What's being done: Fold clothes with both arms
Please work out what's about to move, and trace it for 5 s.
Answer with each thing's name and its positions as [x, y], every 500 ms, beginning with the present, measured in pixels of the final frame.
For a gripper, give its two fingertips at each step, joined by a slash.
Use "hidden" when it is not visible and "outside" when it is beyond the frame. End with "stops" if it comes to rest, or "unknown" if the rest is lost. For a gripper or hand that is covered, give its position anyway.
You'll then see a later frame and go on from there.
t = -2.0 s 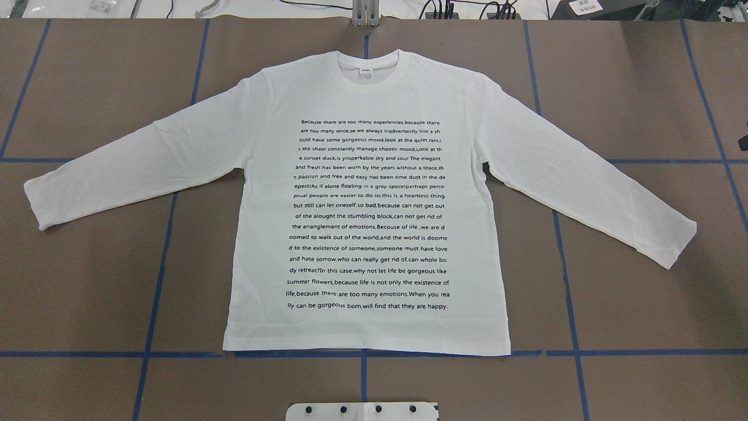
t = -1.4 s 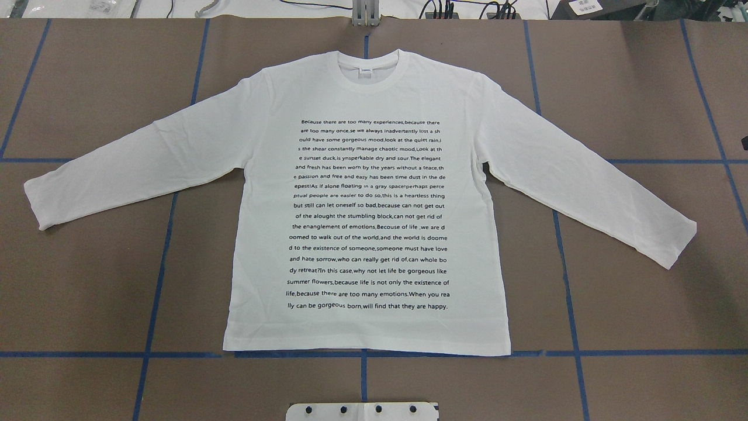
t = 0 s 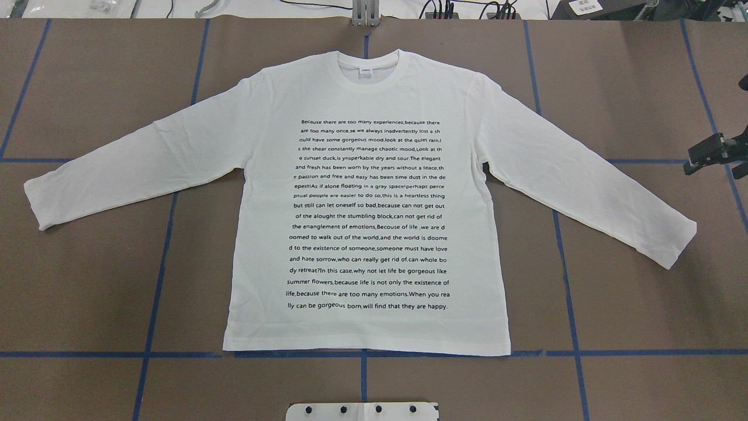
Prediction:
robot's right gripper: [686, 173]/[731, 176] [673, 199]/[711, 205] [680, 211]/[715, 220] [679, 218]/[715, 229] [678, 221]/[709, 231] [674, 219]/[705, 229] [670, 216]/[700, 226] [673, 218]/[687, 224] [674, 224]/[675, 224] [659, 211]/[660, 211] [586, 169]/[587, 169]

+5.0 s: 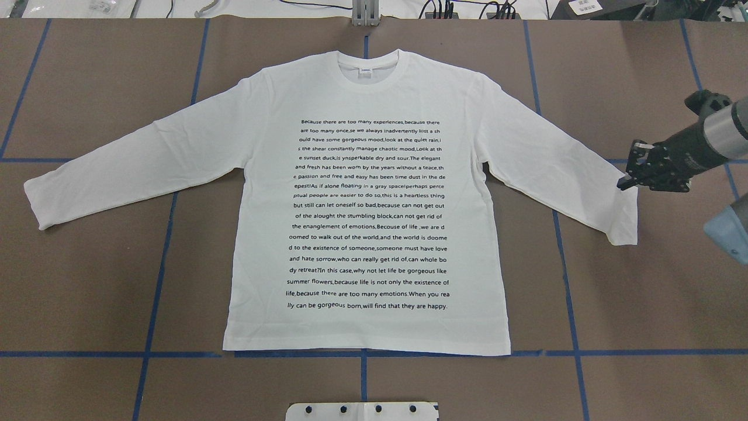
white long-sleeve shirt: [358, 200] [343, 201] [334, 202] stops
robot's left gripper: outside outside outside outside outside outside outside outside outside outside outside/[15, 161]
robot's right gripper: [578, 164]/[578, 165] [455, 86]/[456, 86] [342, 46]/[342, 47] [279, 93]/[279, 94] [254, 102]/[255, 103] [244, 97]/[255, 110] [228, 74]/[261, 113] [297, 42]/[327, 84] [418, 16]/[448, 58] [534, 47]/[564, 81] [565, 67]/[596, 99]

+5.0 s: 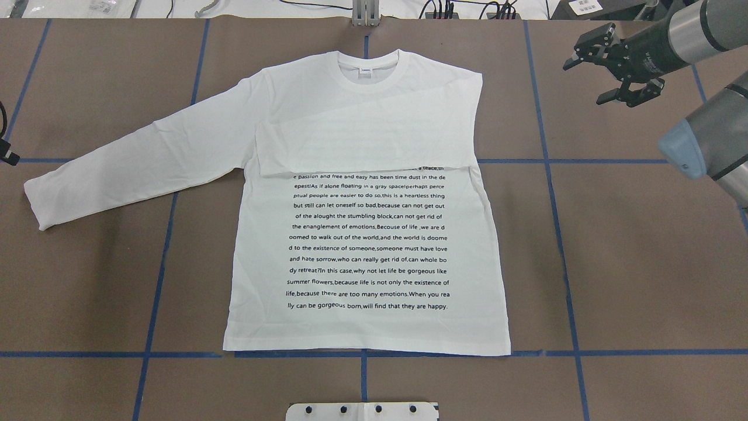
white long-sleeve shirt: [331, 203] [331, 203] [331, 203] [331, 203] [331, 203] [331, 203] [332, 203] [339, 203] [351, 204] [362, 207] [366, 208]
robot's left gripper: outside/[16, 163] [10, 179]/[36, 183] [18, 186]/[38, 190] [17, 188]/[36, 192] [23, 191]/[31, 192] [32, 192]/[32, 192] [54, 185]/[55, 185] [104, 167]/[104, 167] [229, 156]/[229, 156] [358, 147]/[358, 147] [446, 161]/[446, 161]
robot's right gripper: [565, 68]/[596, 99] [567, 69]/[597, 100] [567, 68]/[597, 100] [567, 68]/[597, 100] [567, 68]/[597, 100] [567, 69]/[597, 100] [566, 69]/[597, 100] [571, 71]/[602, 103] [619, 81]/[650, 110] [637, 93]/[669, 121] [638, 93]/[670, 121]

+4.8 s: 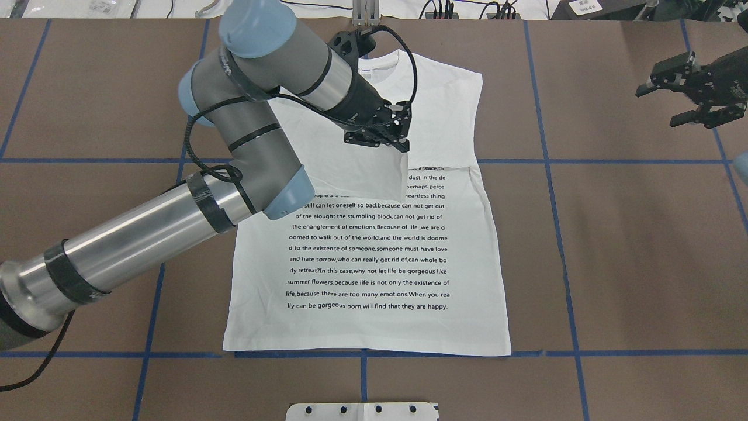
robot's left gripper: [410, 148]/[411, 148] [466, 179]/[466, 179] [467, 187]/[469, 187] [446, 183]/[478, 171] [340, 171]/[372, 162] [238, 155]/[267, 151] [200, 168]/[230, 166] [197, 168]/[228, 166] stops
robot's right gripper: [638, 93]/[670, 121] [639, 93]/[670, 121] [637, 91]/[669, 119] [598, 98]/[631, 125] [519, 160]/[553, 186] [476, 261]/[516, 288] [483, 324]/[522, 352] [492, 345]/[528, 374] [491, 347]/[525, 374] stops

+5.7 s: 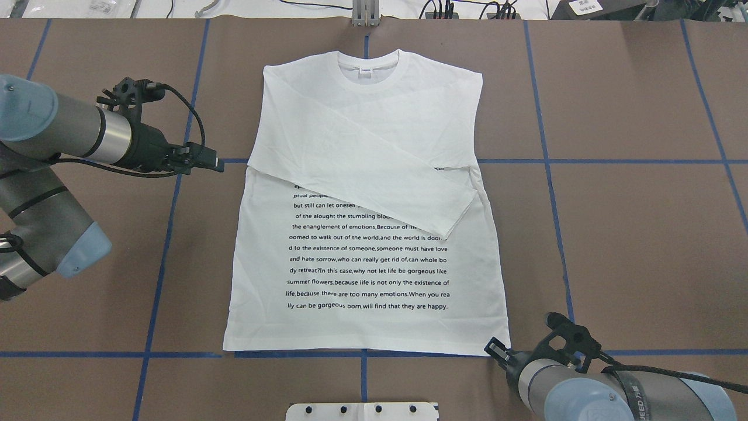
robot's left gripper: [192, 169]/[223, 167] [191, 170]/[222, 168] [181, 177]/[212, 176] [189, 190]/[220, 182] [221, 270]/[255, 254] [214, 330]/[250, 315] [211, 337]/[244, 324] [214, 341]/[242, 331] [219, 350]/[242, 342] [230, 349]/[231, 349] [242, 355]/[242, 355]
robot's right gripper: [496, 349]/[517, 366] [500, 348]/[512, 358] [498, 348]/[498, 348] [496, 341]/[496, 341] [498, 339]/[498, 339] [499, 338]/[499, 338] [499, 338]/[499, 338] [500, 337]/[500, 337] [500, 337]/[500, 337] [499, 337]/[499, 337] [512, 343]/[512, 343]

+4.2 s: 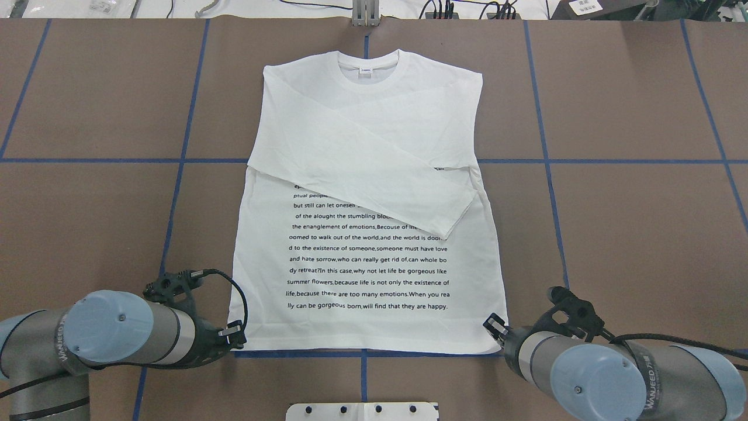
white long-sleeve shirt: [367, 208] [369, 210] [374, 218] [381, 232] [381, 221] [376, 186] [372, 154] [370, 148] stops
robot's left gripper: [223, 351]/[238, 345] [233, 350]/[233, 350] [247, 359]/[247, 359] [244, 361]/[245, 361] [258, 283]/[258, 282] [252, 161]/[252, 161] [238, 86]/[239, 86] [255, 75]/[255, 75] [257, 78]/[258, 78] [258, 80]/[267, 75] [251, 80]/[273, 68]
robot's right gripper: [500, 337]/[500, 337] [500, 337]/[500, 337] [525, 355]/[525, 355] [545, 380]/[545, 380] [535, 301]/[535, 301] [520, 178]/[520, 178] [512, 103]/[512, 103] [494, 88]/[494, 88] [493, 89]/[493, 89] [494, 90]/[494, 90] [500, 94]/[500, 94]

